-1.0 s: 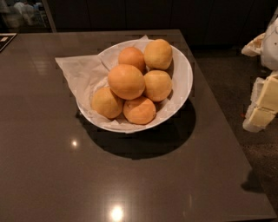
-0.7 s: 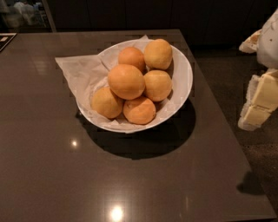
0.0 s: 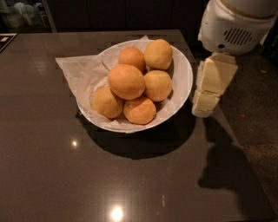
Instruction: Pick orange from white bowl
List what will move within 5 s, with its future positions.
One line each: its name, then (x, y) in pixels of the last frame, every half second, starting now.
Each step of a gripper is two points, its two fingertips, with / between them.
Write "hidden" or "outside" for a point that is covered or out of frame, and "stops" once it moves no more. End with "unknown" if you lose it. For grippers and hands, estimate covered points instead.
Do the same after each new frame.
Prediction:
white gripper with cream fingers: (201, 114)/(201, 38) (195, 111)/(196, 35) (175, 108)/(179, 33) (154, 104)/(159, 32) (141, 99)/(146, 31) (136, 100)/(141, 38) (132, 100)/(136, 44) (129, 102)/(131, 50) (127, 107)/(129, 57) (127, 102)/(128, 64) (129, 101)/(132, 64)

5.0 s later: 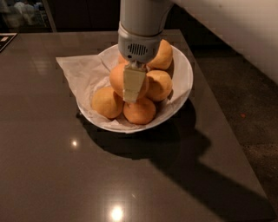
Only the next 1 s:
large orange: (129, 81) (138, 74) (149, 73)
white gripper with cream fingers: (129, 101)/(132, 64) (139, 97)/(143, 55) (150, 101)/(152, 48)

